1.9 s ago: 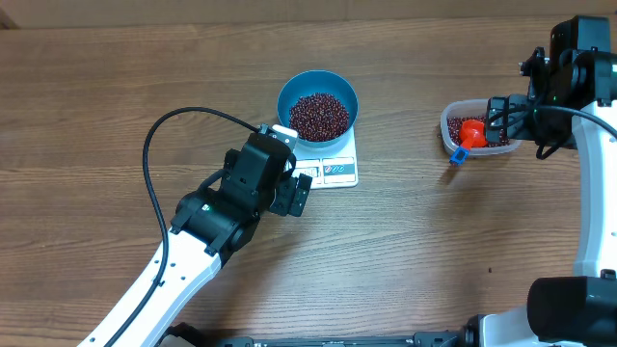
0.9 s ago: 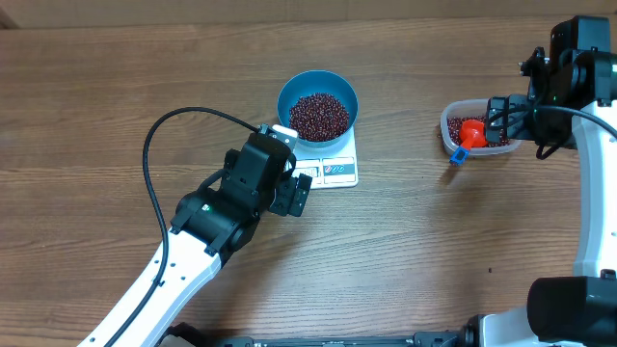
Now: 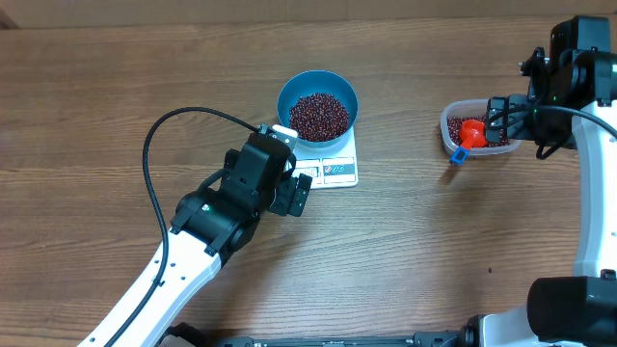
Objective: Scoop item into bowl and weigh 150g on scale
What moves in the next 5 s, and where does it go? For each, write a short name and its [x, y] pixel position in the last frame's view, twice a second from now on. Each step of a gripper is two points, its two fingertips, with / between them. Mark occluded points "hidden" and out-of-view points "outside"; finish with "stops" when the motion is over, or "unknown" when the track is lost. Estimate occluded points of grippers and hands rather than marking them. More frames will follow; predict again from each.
robot's left gripper: [251, 163]/[301, 180] [250, 166]/[299, 183] [230, 188]/[280, 204] [191, 189]/[246, 194] [166, 184]/[222, 188] [163, 196]/[214, 194] [164, 206]/[213, 201] stops

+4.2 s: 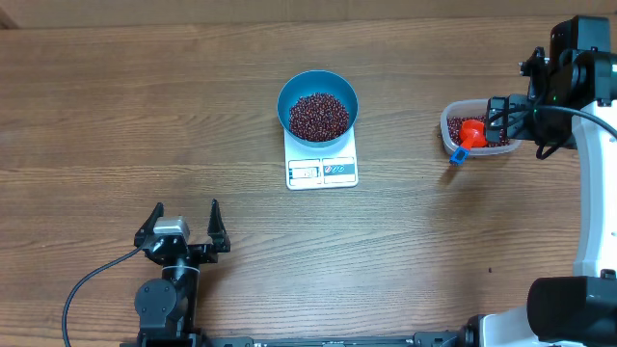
robot's right gripper: [488, 133]/[544, 137] [488, 133]/[544, 137] [488, 133]/[544, 137] [484, 112]/[539, 116] [481, 86]/[536, 90] [467, 113]/[520, 111] [449, 156]/[497, 151] [445, 170]/[492, 166] [450, 168]/[499, 165] [447, 182]/[497, 176] [442, 193]/[489, 188]

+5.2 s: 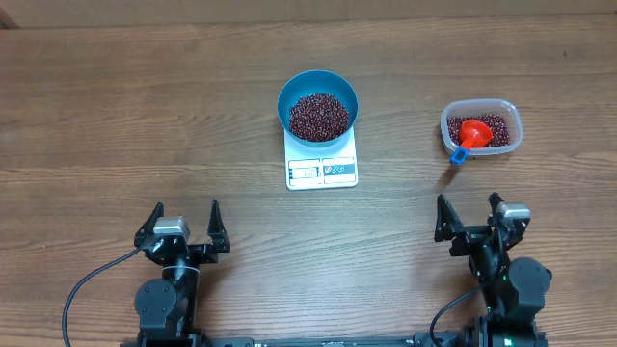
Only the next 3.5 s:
robot's right gripper: [442, 199]/[488, 195] [450, 195]/[500, 190] stops

